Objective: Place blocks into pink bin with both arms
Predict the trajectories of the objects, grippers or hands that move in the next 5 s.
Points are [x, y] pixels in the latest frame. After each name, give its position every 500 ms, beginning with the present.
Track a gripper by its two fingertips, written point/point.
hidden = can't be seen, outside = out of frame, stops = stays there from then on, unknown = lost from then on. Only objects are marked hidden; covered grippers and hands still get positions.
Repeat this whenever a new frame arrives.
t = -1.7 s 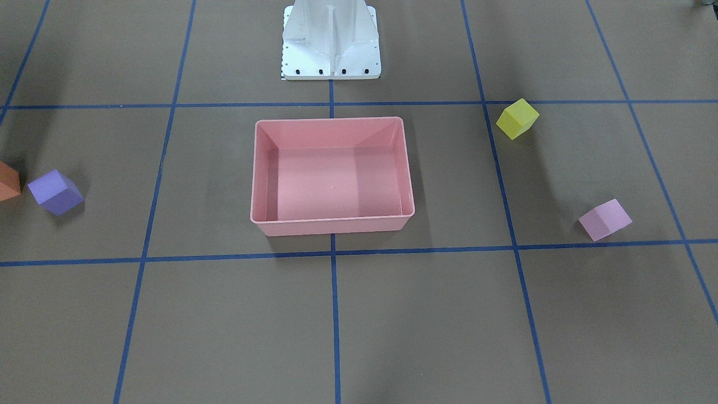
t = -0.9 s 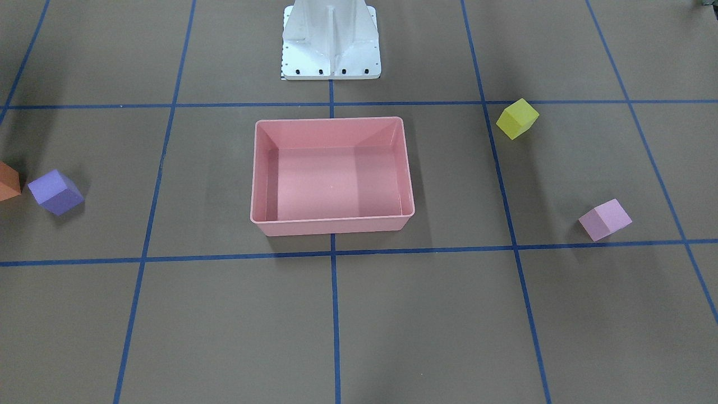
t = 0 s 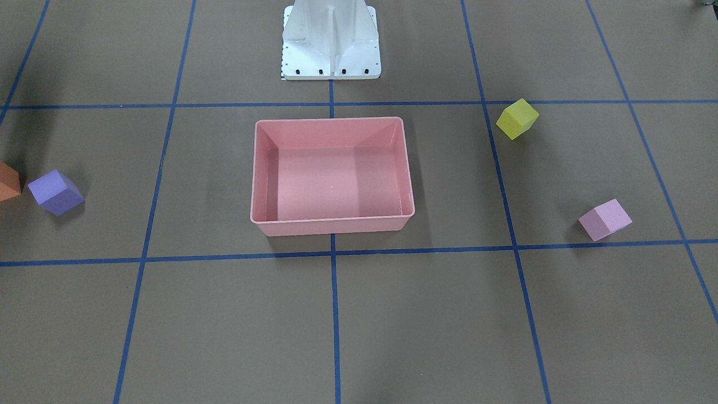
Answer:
light pink block: [605, 220] [605, 220] [605, 220] [605, 220] [605, 220] [597, 218] [589, 215] [560, 205] [484, 181] [430, 180] [375, 180]
robot's left gripper: outside outside/[683, 184] [667, 209]/[629, 214] [645, 213]/[608, 220] [634, 215]/[597, 221] [623, 215]/[588, 221] [612, 217]/[588, 220] [582, 205]/[556, 204] [476, 169]/[448, 168] [381, 143]/[355, 141] [406, 130]/[361, 126]

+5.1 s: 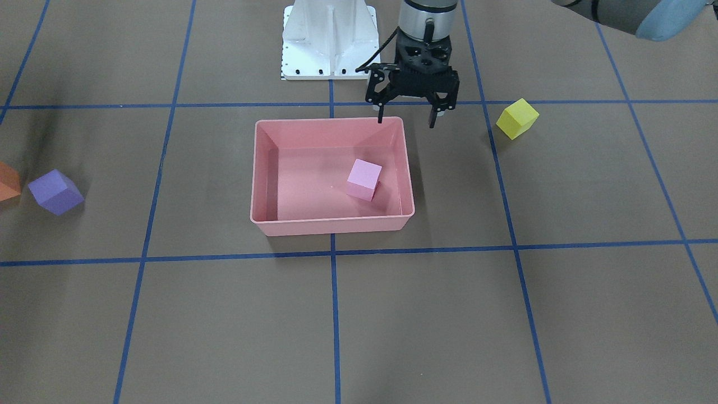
purple block: [56, 192] [56, 192] [56, 192] [56, 192] [58, 195] [60, 198] [111, 199] [177, 201] [248, 204] [311, 206] [311, 206]
robot's left gripper: [427, 128]/[380, 123] [578, 154]/[525, 141] [657, 179]/[602, 161] [660, 183]/[605, 166] [659, 183]/[604, 166] [658, 183]/[603, 166] [656, 182]/[601, 170] [637, 185]/[586, 177] [593, 183]/[546, 174] [564, 174]/[522, 161] [559, 152]/[521, 140]
robot's right gripper: outside [12, 168]/outside [50, 171]/[5, 191] [68, 173]/[27, 194] [70, 179]/[31, 199] [80, 192]/[54, 205] [123, 201]/[95, 212] [221, 179]/[190, 182] [294, 158]/[257, 157] [306, 148]/[258, 147] [265, 166]/[214, 166]

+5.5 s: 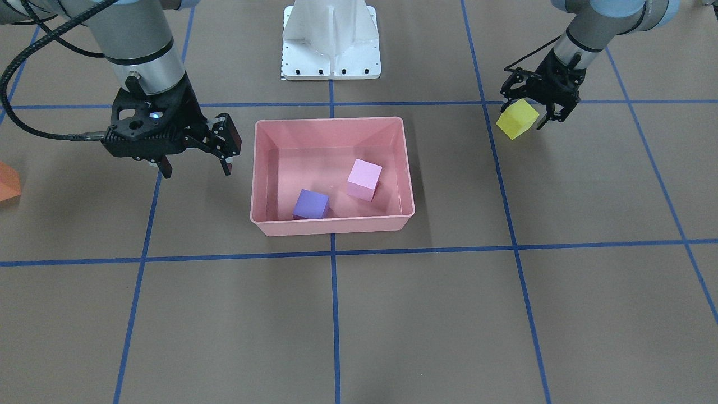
yellow block: [517, 118] [517, 118] [517, 118] [517, 118] [517, 118] [514, 120] [509, 116] [478, 120] [428, 131] [378, 142] [358, 158]
robot's left gripper: [536, 128]/[503, 111] [536, 126]/[506, 104] [539, 127]/[511, 104] [536, 125]/[511, 102] [532, 126]/[507, 104] [528, 134]/[504, 113] [517, 128]/[501, 113] [506, 140]/[487, 126] [467, 156]/[441, 144] [398, 152]/[369, 143] [350, 144]/[318, 136]
robot's right gripper: [228, 172]/[174, 175] [198, 175]/[142, 181] [181, 178]/[124, 185] [173, 179]/[116, 186] [170, 178]/[112, 186] [169, 178]/[112, 185] [158, 179]/[99, 187] [107, 182]/[45, 194] [51, 180]/outside [3, 166]/outside outside

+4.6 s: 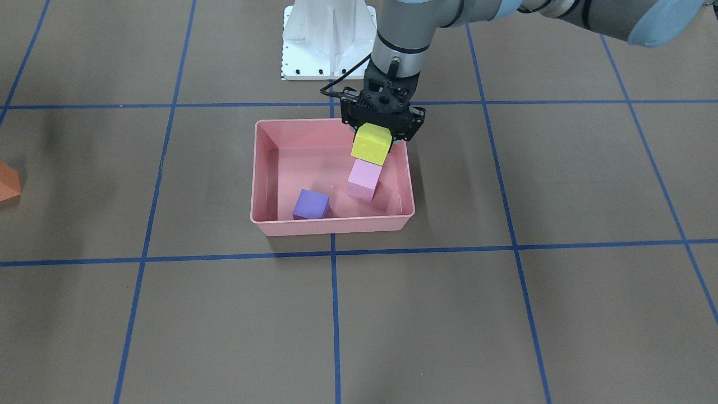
yellow block: [371, 144] [356, 160] [341, 176] [331, 187] stops
orange block: [2, 182] [2, 182] [2, 182] [2, 182] [2, 182] [2, 182] [3, 184] [14, 204] [62, 208] [150, 194] [238, 180]
robot's left gripper: [388, 150]/[359, 142] [349, 144]/[314, 135] [358, 140]/[313, 126] [366, 139]/[322, 124] [366, 139]/[322, 124] [366, 139]/[323, 125] [366, 139]/[323, 125] [366, 139]/[323, 125] [373, 142]/[329, 128] [436, 172]/[392, 155] [512, 193]/[465, 172]
robot's right gripper: outside outside outside outside [0, 173]/outside [6, 176]/outside [11, 177]/outside [17, 188]/outside [57, 220]/[27, 230] [136, 210]/[105, 217] [255, 185]/[224, 186]

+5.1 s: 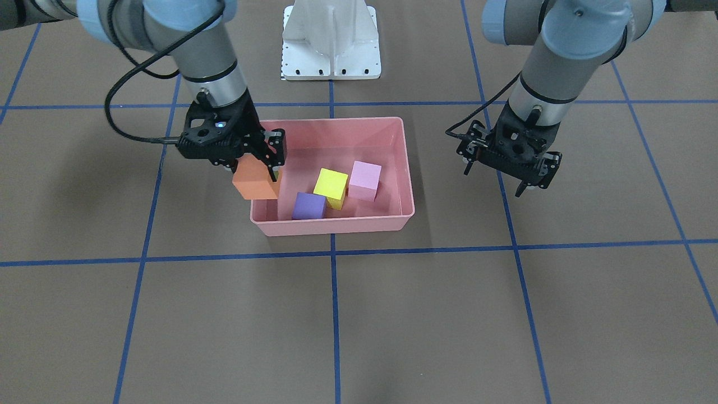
orange block: [257, 177] [276, 186] stops
robot's left gripper: [515, 193]/[468, 173] [517, 193]/[471, 173] [564, 195]/[517, 181] [663, 189]/[612, 177] outside outside outside outside outside stops
robot's right gripper: [273, 179]/[242, 179] [302, 165]/[256, 164] [255, 177]/[203, 177] [139, 199]/[79, 206] outside outside outside outside outside outside outside

